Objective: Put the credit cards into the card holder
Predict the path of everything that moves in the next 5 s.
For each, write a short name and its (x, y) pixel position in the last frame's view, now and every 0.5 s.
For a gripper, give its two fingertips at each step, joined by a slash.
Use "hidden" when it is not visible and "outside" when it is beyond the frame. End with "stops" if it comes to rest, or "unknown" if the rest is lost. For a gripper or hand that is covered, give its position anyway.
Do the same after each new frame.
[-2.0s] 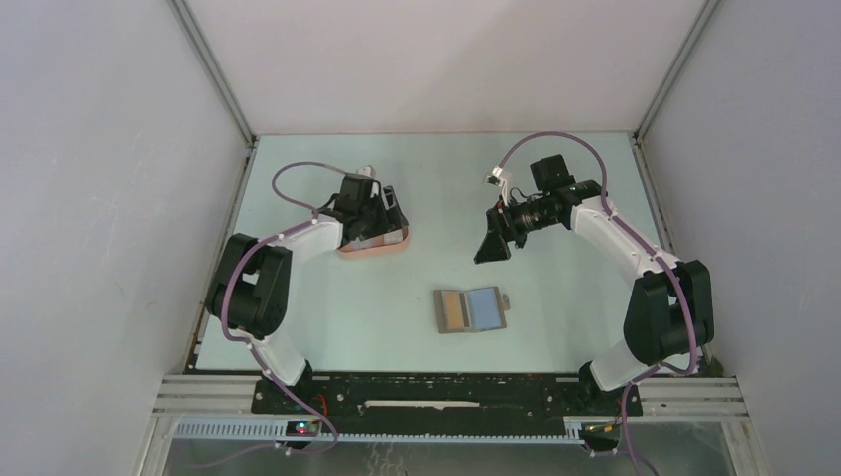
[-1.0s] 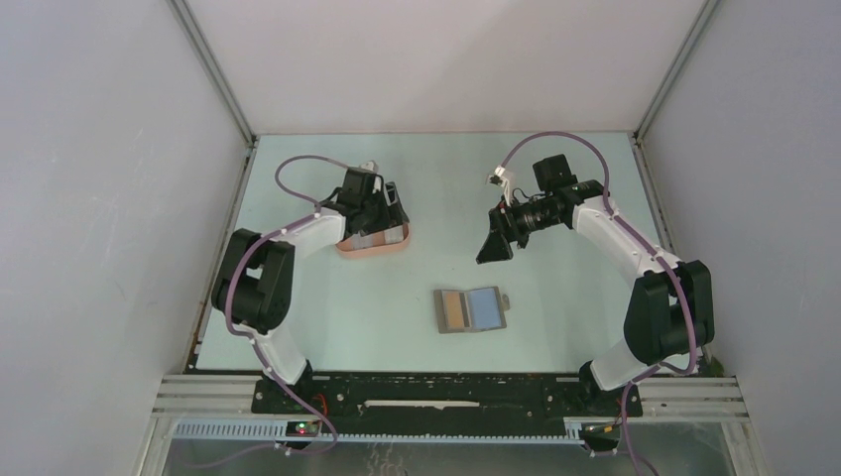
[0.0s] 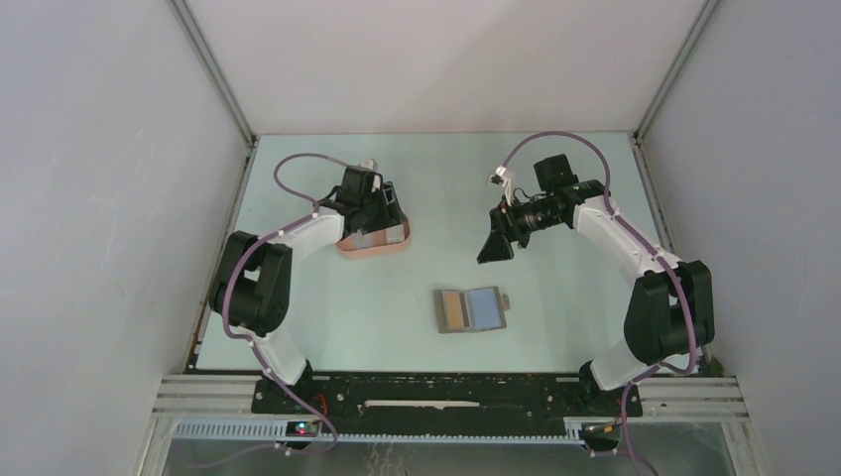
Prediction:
pink oval tray: (374, 237) (376, 236) (378, 235) (378, 235) (378, 235) (378, 235) (381, 234) (384, 233) (389, 231) (396, 229) (396, 229)

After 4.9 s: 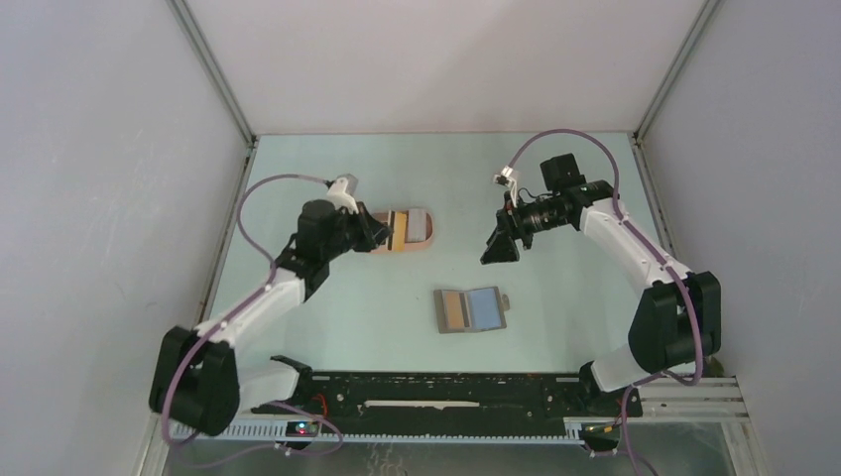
orange card with black stripe: (396, 230) (439, 266) (454, 276) (462, 278) (473, 286) (480, 294) (481, 299) (480, 302) (475, 308) (471, 312) (469, 312)
robot's left gripper: (393, 230)/(393, 230) (435, 274)/(435, 274) (448, 274)/(448, 274) (450, 275)/(451, 276) (431, 275)/(437, 281) (454, 302)/(458, 305) (449, 312)/(451, 313) stops
robot's right gripper: (482, 259)/(488, 244) (481, 273)/(480, 256) (471, 272)/(468, 262) (465, 268)/(465, 268) (484, 278)/(484, 278) (488, 283)/(488, 283) (487, 288)/(487, 288) (486, 291)/(486, 291) (481, 297)/(481, 297) (477, 302)/(477, 302) (474, 302)/(474, 302)

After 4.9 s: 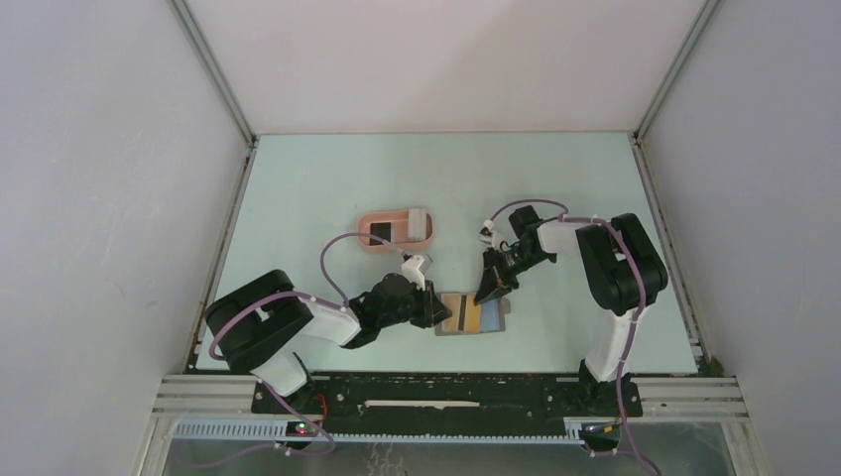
orange card with black stripe: (469, 313) (469, 306) (469, 300) stops
open grey card holder: (470, 313) (473, 306) (475, 301) stops
robot's left gripper: (449, 312)/(450, 312) (447, 312)/(451, 313) (444, 306)/(448, 307) (439, 300)/(444, 301) (430, 304)/(435, 303) (440, 299)/(444, 299) (443, 300)/(447, 300) (416, 276)/(424, 277) (363, 239)/(395, 244) (364, 199)/(397, 200) (382, 198)/(409, 196)
robot's right gripper: (475, 302)/(475, 302) (463, 298)/(468, 299) (467, 289)/(478, 287) (476, 283)/(483, 279) (487, 290)/(487, 290) (482, 297)/(482, 297) (476, 294)/(476, 294) (487, 267)/(487, 267) (489, 240)/(497, 226) stops

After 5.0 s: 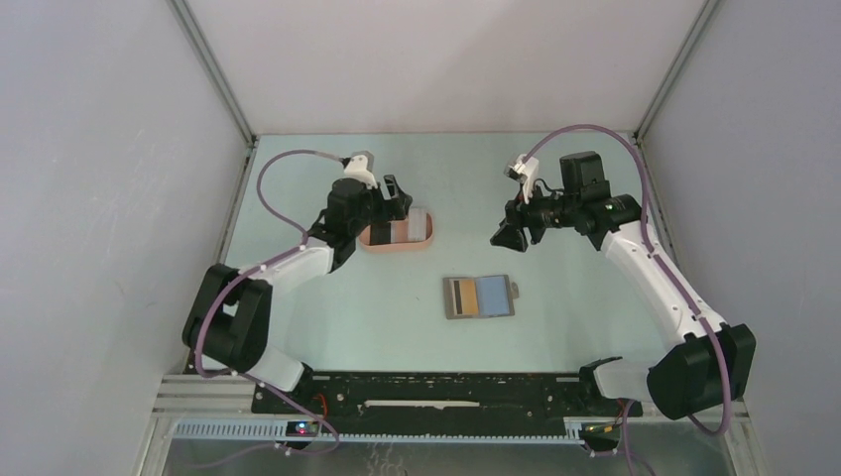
black credit card: hidden hidden hidden hidden hidden hidden hidden (413, 219) (411, 221) (438, 259) (457, 286)
robot's left gripper: (382, 200)/(409, 198) (394, 215)/(418, 212) (405, 222)/(427, 219) (409, 225)/(426, 223) (411, 224)/(424, 222) (414, 220)/(424, 219) (415, 218)/(420, 217) (414, 216)/(414, 216) (405, 212)/(405, 212) (435, 250)/(435, 250) (454, 282)/(454, 282)
robot's right gripper: (491, 241)/(500, 226) (487, 250)/(495, 238) (488, 250)/(497, 238) (489, 250)/(497, 238) (489, 250)/(497, 238) (489, 250)/(497, 238) (489, 250)/(497, 238) (490, 250)/(498, 238) (489, 251)/(497, 238) (492, 271)/(497, 249) (499, 295)/(499, 270)

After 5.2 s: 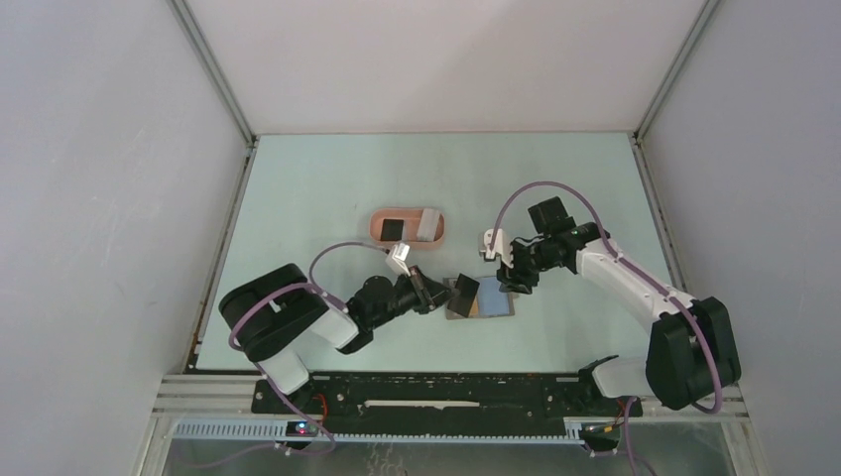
robot's right gripper: (500, 290)/(499, 274) (501, 287)/(500, 284) (500, 297)/(500, 296) stops

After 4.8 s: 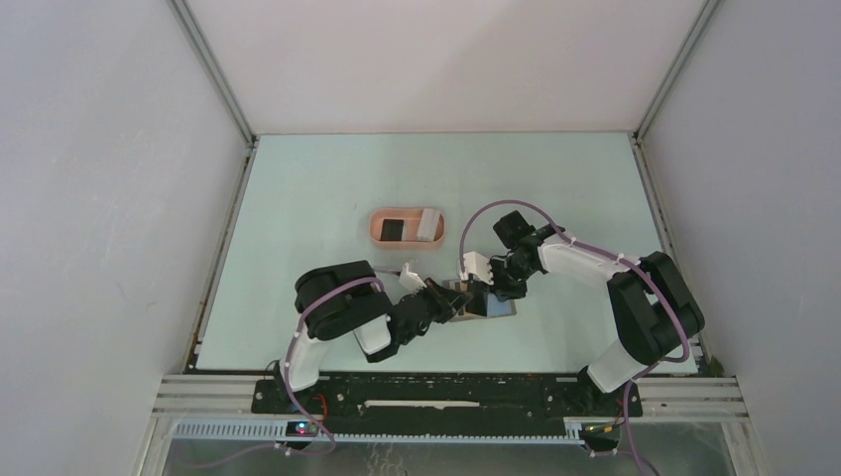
robot's right gripper: (499, 300)/(499, 299) (499, 300)/(499, 299) (499, 300)/(498, 299) (498, 301)/(498, 299) (497, 302)/(497, 300) (495, 303)/(495, 299) (493, 301)/(492, 296) (484, 281)/(485, 278) (467, 283)/(467, 282) (456, 290)/(457, 289) (463, 292)/(464, 292)

